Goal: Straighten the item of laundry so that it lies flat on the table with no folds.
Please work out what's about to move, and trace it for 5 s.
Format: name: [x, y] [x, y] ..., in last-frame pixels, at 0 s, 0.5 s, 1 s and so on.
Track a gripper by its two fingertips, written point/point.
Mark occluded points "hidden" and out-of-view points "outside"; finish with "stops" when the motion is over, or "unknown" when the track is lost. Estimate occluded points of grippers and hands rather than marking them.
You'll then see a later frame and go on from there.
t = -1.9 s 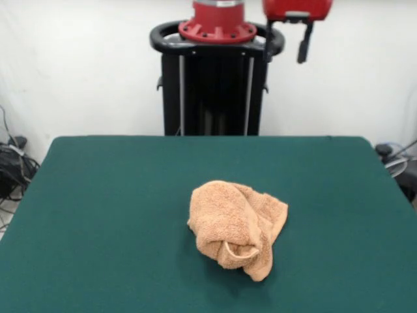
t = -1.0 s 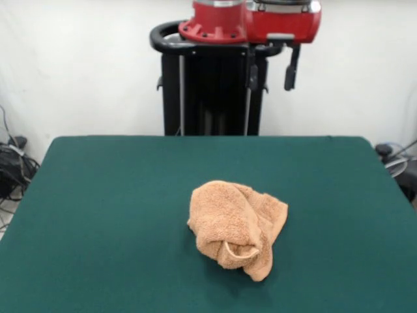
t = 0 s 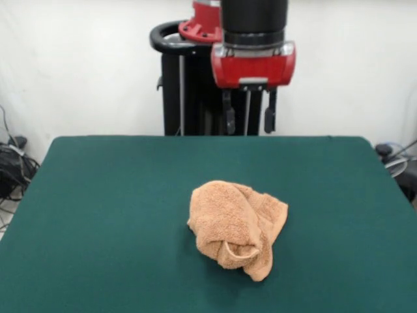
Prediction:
gripper: [269, 130]/[239, 131] [262, 154]/[233, 156] [274, 163]/[245, 166] [269, 172]/[240, 175] [247, 206]/[218, 210] [257, 216]/[229, 222] [267, 227]/[239, 234] [267, 244]/[241, 251] [265, 253]/[239, 260] [269, 251]/[243, 258] [268, 252]/[268, 252]

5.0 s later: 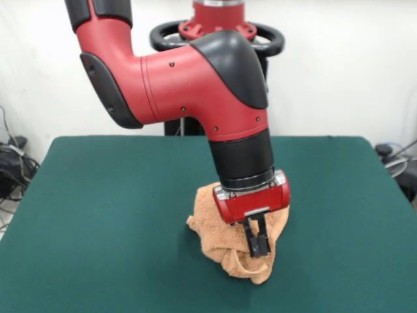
peach towel: [238, 229] [238, 229] [238, 228] [237, 227] [235, 225] [231, 224] [230, 226] [233, 233] [236, 239] [238, 229] [249, 199]
gripper: [268, 252]/[268, 252] [269, 251]/[269, 251] [284, 247]/[270, 252] [292, 239]/[267, 247] [272, 228]/[248, 235] [247, 232]/[223, 238] [243, 238]/[219, 243] [247, 255]/[223, 261] [241, 270]/[240, 270] [239, 262]/[239, 262] [250, 210]/[250, 210]

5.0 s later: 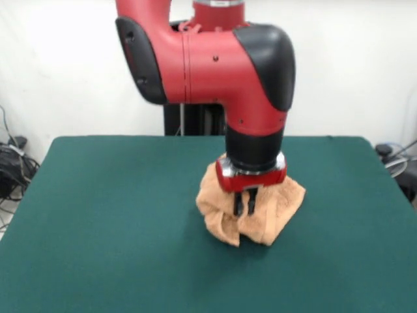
peach towel: [249, 199] [251, 177] [251, 158] [232, 160] [225, 145] [228, 114] [227, 98] [235, 99] [243, 106] [249, 124] [245, 140]
gripper: [250, 212]/[250, 212] [253, 172]/[253, 172] [259, 144]/[259, 144] [256, 117]/[256, 117] [248, 87]/[248, 87] [250, 57]/[250, 57] [248, 38]/[248, 38] [256, 27]/[256, 27] [270, 29]/[270, 29] [279, 50]/[279, 50] [275, 69]/[275, 69]

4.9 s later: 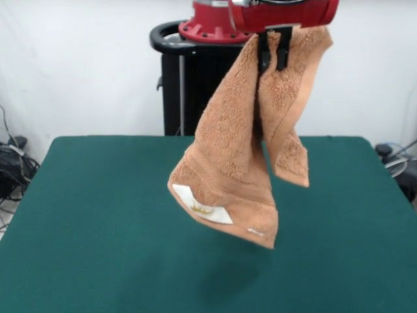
peach towel: [247, 138] [237, 152] [235, 145] [218, 218] [207, 270] stops
gripper: [276, 68]/[276, 68] [264, 76]/[264, 76] [264, 61]/[264, 61] [297, 41]/[258, 45] [293, 7]/[251, 10] [283, 15]/[241, 17] [282, 64]/[243, 65] [270, 85]/[235, 85] [272, 105]/[241, 104] [285, 124]/[255, 124] [295, 136]/[266, 137]

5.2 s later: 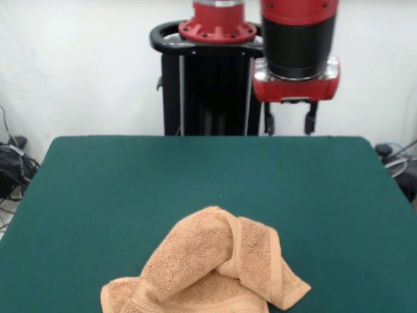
gripper: [309, 129]/[280, 131] [334, 126]/[301, 129] [326, 120]/[292, 121] [343, 83]/[308, 80] [283, 90]/[249, 85] [212, 119]/[182, 113] [223, 146]/[195, 143] [267, 150]/[240, 151] [296, 163]/[266, 164] [299, 145]/[267, 146] [302, 86]/[268, 87]

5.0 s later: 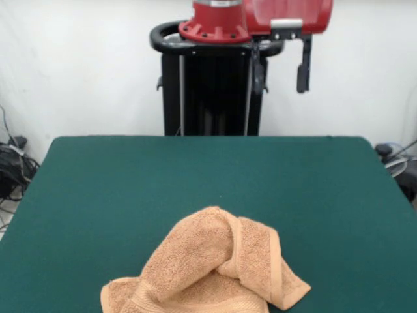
gripper: [302, 86]/[268, 87] [295, 89]/[262, 90] [333, 76]/[299, 79] [377, 36]/[339, 41] [390, 49]/[347, 53] [293, 96]/[252, 96] [275, 92]/[240, 92] [277, 85]/[245, 85] [291, 107]/[259, 108] [348, 127]/[315, 131] [400, 143]/[363, 149]

